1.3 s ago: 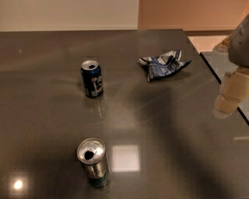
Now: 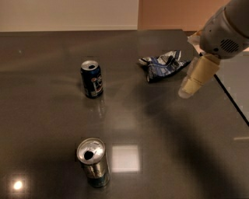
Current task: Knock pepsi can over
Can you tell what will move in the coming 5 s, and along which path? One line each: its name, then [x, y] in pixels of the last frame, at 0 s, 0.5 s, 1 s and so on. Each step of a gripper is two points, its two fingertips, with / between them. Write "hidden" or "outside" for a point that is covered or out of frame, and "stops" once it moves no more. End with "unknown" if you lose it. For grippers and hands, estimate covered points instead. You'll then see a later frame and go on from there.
blue pepsi can: [92, 79] [92, 79] [92, 79] [92, 79] [92, 79] [92, 79] [92, 79] [94, 77] [100, 73] [116, 75] [135, 80]
robot gripper: [184, 95]/[189, 40] [150, 87]/[158, 37] [123, 81]/[132, 35] [108, 82]/[117, 40] [98, 86]/[106, 46] [91, 88]/[99, 52] [87, 87]/[91, 61] [89, 82]/[92, 65] [93, 77]/[96, 64] [110, 80]/[112, 67] [129, 85]/[130, 72]

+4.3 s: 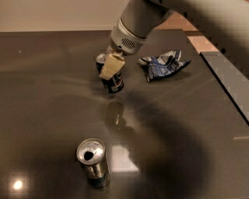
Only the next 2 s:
blue pepsi can: [110, 73] [129, 78] [139, 85] [144, 91] [145, 94]
robot gripper: [104, 78]/[106, 65] [123, 83]/[124, 70] [134, 91]/[135, 77] [139, 97]/[139, 83] [139, 101]/[139, 86]

